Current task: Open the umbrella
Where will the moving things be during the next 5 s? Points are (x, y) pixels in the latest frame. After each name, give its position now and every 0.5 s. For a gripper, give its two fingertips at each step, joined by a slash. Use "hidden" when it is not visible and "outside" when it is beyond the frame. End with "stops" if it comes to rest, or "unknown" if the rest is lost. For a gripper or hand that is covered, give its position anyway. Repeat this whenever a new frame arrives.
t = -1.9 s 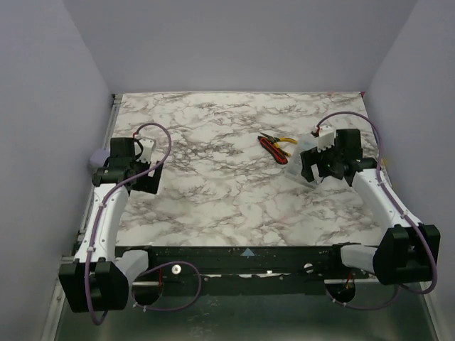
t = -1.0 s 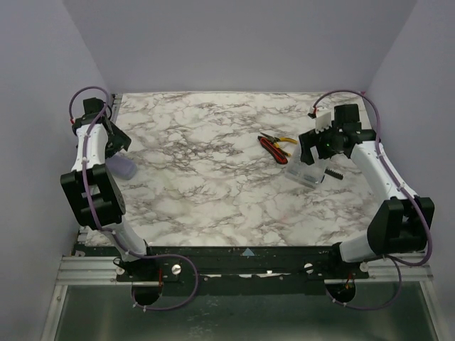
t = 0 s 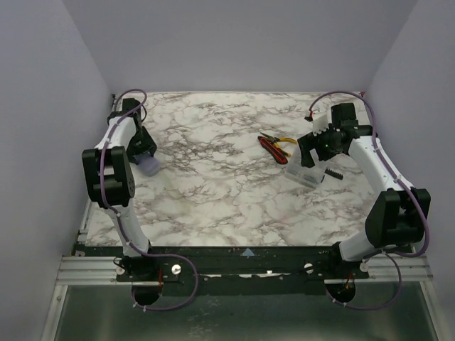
lavender zippered umbrella case: (143, 158) (175, 165) (221, 184) (228, 184) (237, 185) (238, 184) (238, 184) (244, 188) (261, 203) (274, 214) (274, 214)
robot's left gripper: (139, 163)/(151, 156) (166, 165)/(180, 163) (212, 185)/(224, 189) (206, 188)/(226, 194) (224, 204)/(239, 208) (213, 176)/(229, 184) (178, 171)/(197, 172) (182, 170)/(199, 171) (213, 196)/(222, 206) (237, 210)/(239, 217) (248, 216)/(249, 223)
robot's right gripper: (302, 164)/(321, 154) (303, 166)/(323, 156) (302, 171)/(321, 161) (294, 181)/(311, 174) (292, 181)/(308, 177) (281, 176)/(298, 169) (236, 186)/(250, 172) (246, 200)/(253, 187) (276, 216)/(275, 203) (280, 220)/(278, 208) (281, 221)/(278, 208)

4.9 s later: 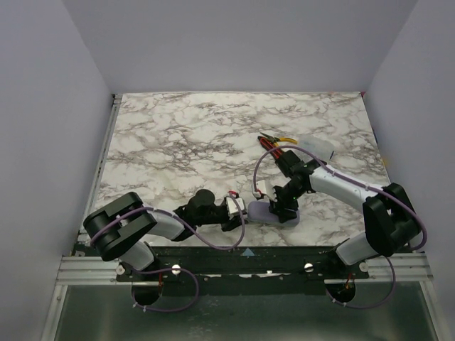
robot's left gripper: (247, 215)/(249, 222) (249, 214)/(250, 221) (247, 206)/(249, 213) (249, 215)/(252, 222) (252, 223)/(253, 229) (255, 223)/(256, 229) (254, 224)/(254, 224) (250, 210)/(250, 210) (249, 219)/(251, 224) (254, 226)/(256, 232) (255, 223)/(256, 225)

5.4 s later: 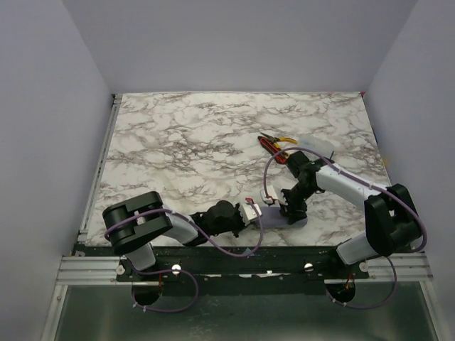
lavender zippered umbrella case: (281, 217) (280, 215) (277, 207) (285, 209) (290, 209) (286, 206) (277, 202) (274, 198) (272, 193) stops
robot's left gripper: (254, 221)/(254, 221) (252, 211)/(252, 211) (252, 214)/(252, 214) (262, 222)/(262, 222) (265, 222)/(265, 222) (265, 224)/(265, 224) (259, 218)/(259, 218) (260, 218)/(260, 218) (267, 216)/(267, 216) (266, 218)/(266, 218) (259, 205)/(259, 205)
robot's right gripper: (289, 222)/(284, 211) (288, 219)/(282, 206) (286, 189)/(292, 168) (293, 174)/(314, 174) (288, 196)/(309, 206) (288, 199)/(297, 204) (285, 195)/(285, 195) (268, 185)/(274, 184) (271, 191)/(280, 189) (276, 200)/(279, 200) (277, 202)/(279, 201)

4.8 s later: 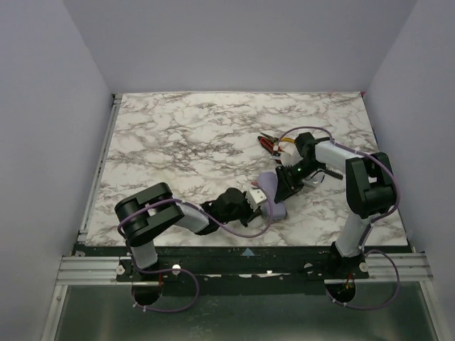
lavender zippered umbrella case: (272, 195) (269, 198) (269, 196) (270, 192) (270, 192) (276, 200) (278, 205) (277, 210) (277, 211) (273, 212) (272, 211)
robot's left gripper: (261, 212)/(261, 212) (252, 190)/(252, 190) (245, 189)/(245, 189) (248, 197)/(248, 197) (249, 198)/(249, 198) (249, 201)/(249, 201) (253, 207)/(253, 207) (254, 219)/(254, 219) (254, 215)/(254, 215) (263, 206)/(263, 206) (270, 199)/(270, 199)
robot's right gripper: (277, 202)/(280, 201) (275, 202)/(277, 201) (276, 197)/(278, 192) (274, 192)/(281, 174) (273, 197)/(276, 184) (283, 205)/(281, 191) (285, 209)/(279, 199) (285, 214)/(278, 206) (285, 216)/(278, 208) (281, 216)/(274, 209) (280, 213)/(273, 206)

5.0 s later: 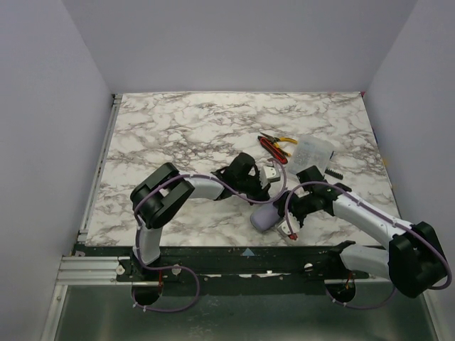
lavender zippered umbrella case: (272, 211) (269, 209) (256, 194) (242, 188) (244, 188) (246, 185) (246, 185) (244, 184) (241, 180) (244, 176) (240, 168)
beige and black folding umbrella: hidden hidden (255, 198) (240, 194) (241, 193) (243, 192) (242, 192) (238, 191) (229, 171) (235, 192) (255, 205)
robot's left gripper: (270, 199)/(270, 199) (239, 146)/(253, 159) (192, 118)/(211, 127) (198, 159)/(211, 180) (227, 189)/(226, 205) (246, 186)/(242, 201) (251, 186)/(243, 202) (244, 192)/(244, 193) (232, 164)/(232, 166) (239, 195)/(239, 197) (267, 200)/(268, 202)
robot's right gripper: (280, 213)/(273, 206) (275, 211)/(270, 202) (258, 195)/(259, 187) (243, 188)/(249, 180) (246, 185)/(251, 180) (250, 178)/(252, 175) (250, 177)/(251, 176) (250, 174)/(250, 173) (247, 172)/(248, 171) (240, 169)/(252, 161) (270, 129)/(289, 123)

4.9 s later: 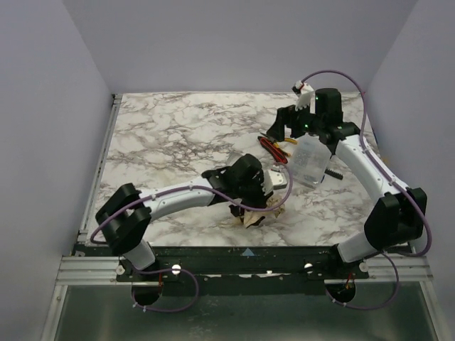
lavender zippered umbrella case: (245, 173) (204, 141) (180, 125) stops
beige and black folding umbrella: (259, 210) (227, 173) (223, 155) (241, 174) (245, 177) (249, 186) (252, 190) (252, 193) (253, 193) (253, 185) (251, 187)
robot's left gripper: (265, 204)/(266, 206) (236, 173)/(238, 175) (229, 147)/(230, 148) (242, 170)/(243, 171) (253, 168)/(254, 168) (258, 178)/(259, 178) (258, 181)/(258, 181) (259, 186)/(260, 185) (251, 177)/(257, 175) (205, 131)/(214, 149) (220, 179)/(219, 197)
robot's right gripper: (266, 133)/(284, 126) (281, 127)/(302, 121) (279, 150)/(297, 137) (281, 165)/(295, 141) (288, 190)/(289, 160) (265, 206)/(259, 179) (261, 195)/(260, 170) (262, 193)/(260, 171) (262, 189)/(262, 180) (268, 191)/(271, 181) (266, 203)/(268, 193)

